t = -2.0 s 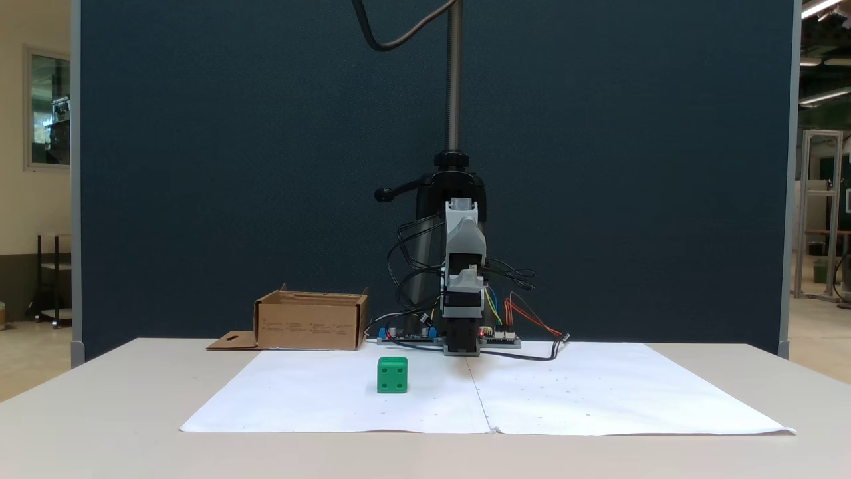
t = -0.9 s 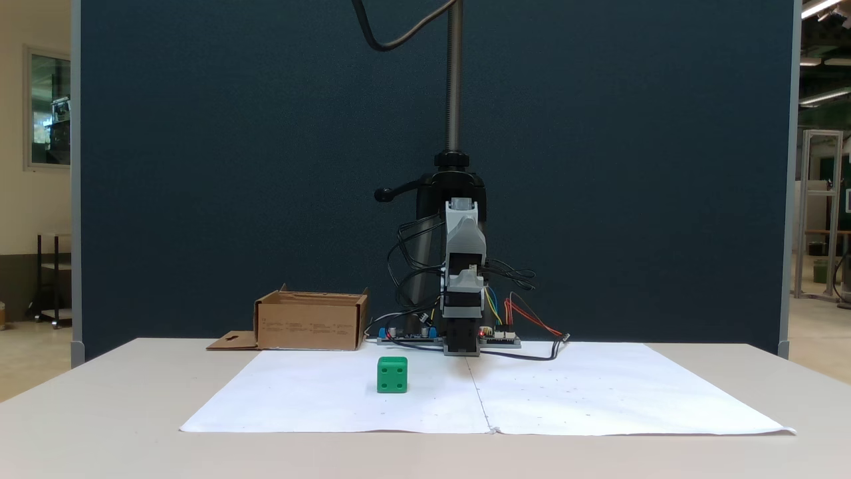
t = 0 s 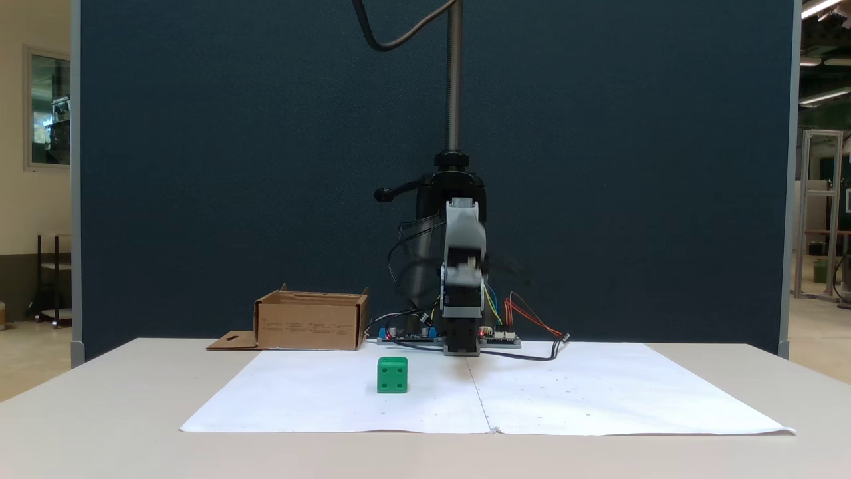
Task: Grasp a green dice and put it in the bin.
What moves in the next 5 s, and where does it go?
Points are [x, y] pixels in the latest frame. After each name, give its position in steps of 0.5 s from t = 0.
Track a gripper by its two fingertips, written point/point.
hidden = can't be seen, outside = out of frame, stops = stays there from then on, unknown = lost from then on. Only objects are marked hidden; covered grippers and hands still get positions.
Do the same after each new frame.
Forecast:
gripper: [471, 201]/[468, 244] [457, 200]/[455, 246] [475, 276]/[470, 300] [453, 293]/[452, 295] [443, 304]/[441, 302] [422, 307]/[424, 304] [414, 330]/[418, 321] [403, 348]/[407, 334] [388, 350]/[396, 337] [389, 358]/[396, 346] [391, 360]/[397, 348]

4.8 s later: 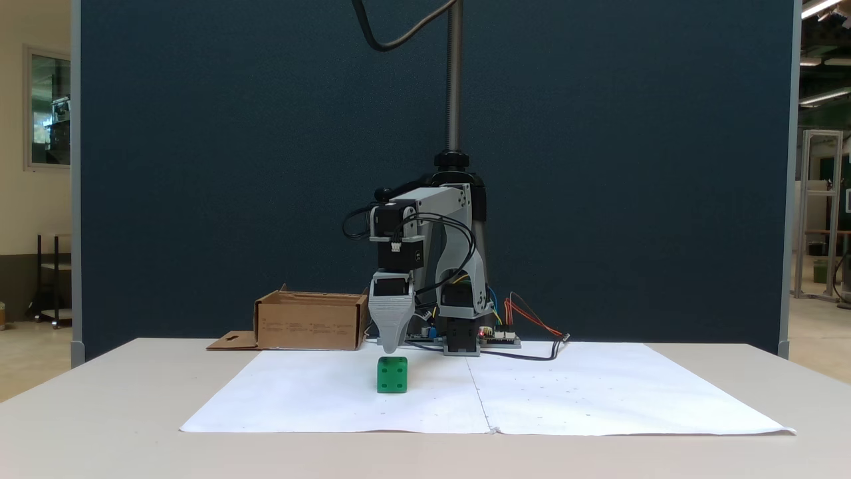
green dice: [392, 375] [392, 375] [392, 375] [392, 375] [392, 375] [392, 375] [387, 367] [361, 327] [336, 287] [320, 263] hidden
gripper: [390, 360]/[396, 348] [393, 357]/[398, 346] [388, 370]/[393, 359] [391, 389]/[396, 373] [388, 393]/[392, 380] [388, 398]/[391, 389] [387, 399]/[389, 393] [412, 318]/[413, 319] [335, 289]/[349, 291] [288, 280]/[307, 284] [288, 291]/[306, 295]

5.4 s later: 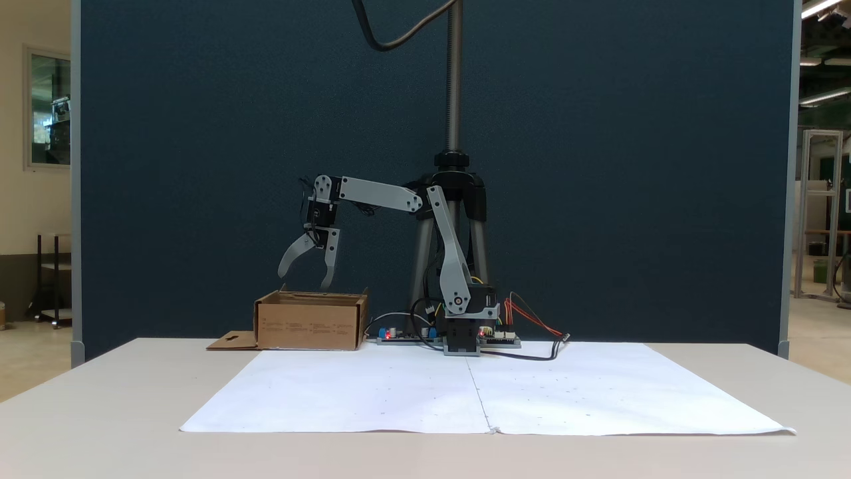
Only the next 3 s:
gripper: [274, 285]/[307, 292] [270, 227]/[304, 246] [377, 205]/[397, 235] [445, 289]/[452, 313] [458, 355]/[460, 373] [470, 325]/[469, 358] [472, 261]/[472, 305]

